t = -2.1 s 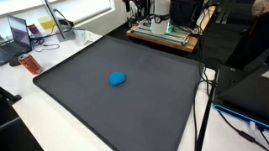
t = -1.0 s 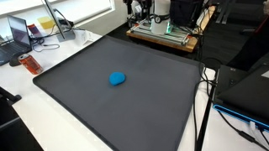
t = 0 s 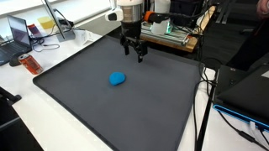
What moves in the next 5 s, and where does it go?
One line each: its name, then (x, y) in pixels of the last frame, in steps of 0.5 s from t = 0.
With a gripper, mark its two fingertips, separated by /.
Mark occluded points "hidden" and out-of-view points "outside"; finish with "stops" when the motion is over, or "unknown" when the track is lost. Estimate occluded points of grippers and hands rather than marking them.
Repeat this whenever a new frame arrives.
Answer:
gripper: (127, 55)/(139, 62) (122, 66)/(132, 74) (123, 66)/(133, 74) (119, 68)/(129, 76) (116, 71)/(125, 78) (116, 73)/(122, 78) (117, 74)/(120, 77) (118, 75)/(120, 76) (119, 75)/(119, 75) (116, 71)/(121, 75) (115, 56)/(125, 65)

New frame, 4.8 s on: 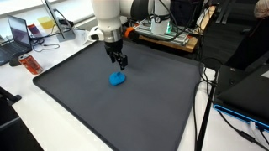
gripper: (114, 63)/(122, 69) (121, 51)/(130, 62) (127, 48)/(134, 62) (134, 53)/(134, 68) (139, 59)/(134, 75) (139, 61)/(132, 77) (138, 61)/(131, 76) (135, 62)/(126, 76) (136, 62)/(126, 76) (122, 56)/(114, 71) (109, 52)/(106, 68)

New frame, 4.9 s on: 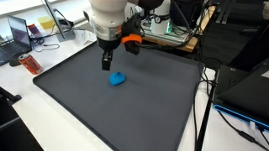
gripper: (110, 52)/(107, 69) (103, 51)/(105, 66) (100, 50)/(106, 63) (99, 51)/(107, 61) (98, 55)/(106, 62) (96, 62)/(107, 66) (97, 65)/(109, 68) (100, 66)/(112, 67) (101, 67)/(113, 66) (101, 69)/(113, 67) (100, 71)/(112, 68)

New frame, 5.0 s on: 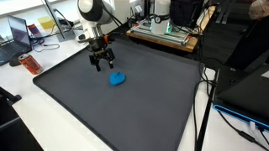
gripper: (100, 71)/(112, 68) (97, 68)/(109, 66) (99, 59)/(112, 57) (105, 49)/(118, 50) (115, 48)/(129, 50) (120, 50)/(132, 53) (115, 49)/(126, 52) (110, 41)/(122, 45) (111, 41)/(123, 45) (124, 44)/(138, 45) (125, 52)/(137, 56)

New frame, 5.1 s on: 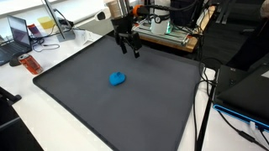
gripper: (125, 53)/(137, 57) (125, 61)/(132, 68) (122, 65)/(125, 75) (121, 68)/(123, 80) (120, 71)/(120, 83) (120, 74)/(120, 84) (120, 76)/(120, 82) (119, 77)/(119, 81) (117, 73)/(119, 83) (111, 65)/(116, 76) (109, 56)/(116, 66)

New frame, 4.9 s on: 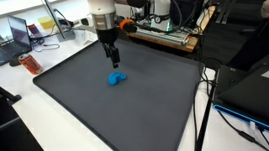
gripper: (109, 57)/(115, 67) (112, 44)/(122, 54) (116, 32)/(127, 44) (119, 36)/(126, 53) (122, 46)/(125, 66) (121, 46)/(125, 66) (126, 45)/(128, 65) (130, 56)/(129, 77) (131, 64)/(128, 83) (127, 66)/(124, 84) (114, 68)/(113, 86)

